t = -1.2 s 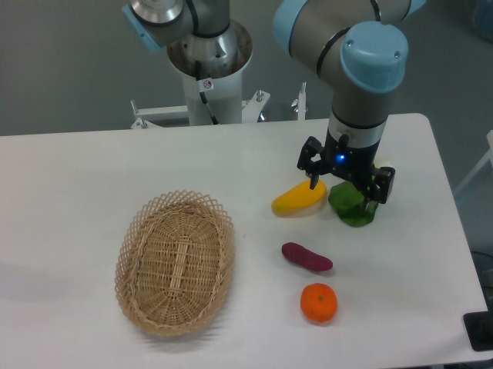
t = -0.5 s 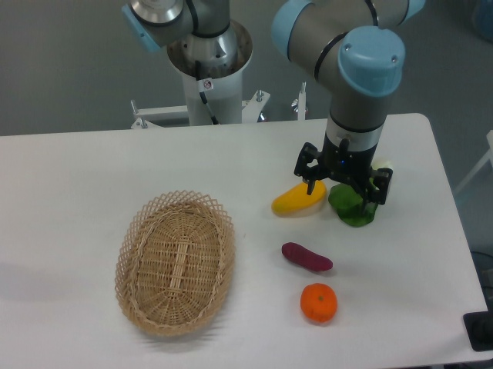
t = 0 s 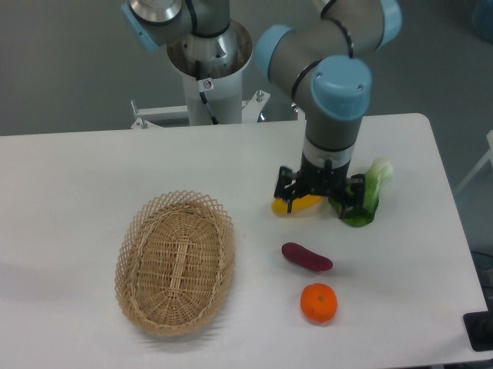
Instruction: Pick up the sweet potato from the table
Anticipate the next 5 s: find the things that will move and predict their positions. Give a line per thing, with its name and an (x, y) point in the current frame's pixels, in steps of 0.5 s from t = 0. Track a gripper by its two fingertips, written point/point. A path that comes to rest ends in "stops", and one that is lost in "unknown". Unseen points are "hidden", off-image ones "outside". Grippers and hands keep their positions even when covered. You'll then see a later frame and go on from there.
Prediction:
purple sweet potato: (307, 257) (307, 257) (307, 257) (307, 257) (307, 257) (307, 262) (306, 263) (309, 262) (317, 259) (315, 243) (308, 219)
gripper: (338, 213)/(291, 209) (331, 231)/(289, 238) (336, 241)/(297, 252) (330, 245)/(292, 259) (326, 250)/(289, 266) (318, 257)/(294, 267) (316, 259)/(297, 267) (319, 259)/(304, 266) (323, 258)/(309, 263) (336, 244)/(323, 247) (316, 218)/(301, 220)

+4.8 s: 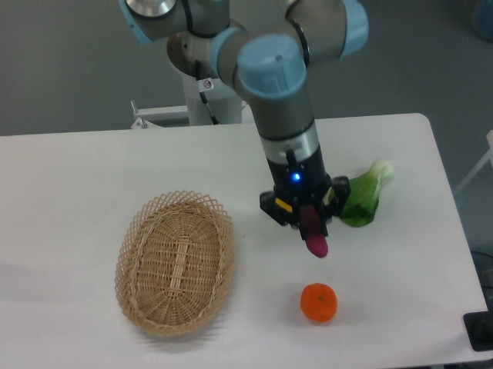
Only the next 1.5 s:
purple sweet potato: (313, 231) (301, 204) stops
gripper: (320, 233)/(306, 235) (310, 205)/(296, 203) (309, 200)/(295, 196) (311, 200)/(296, 197)

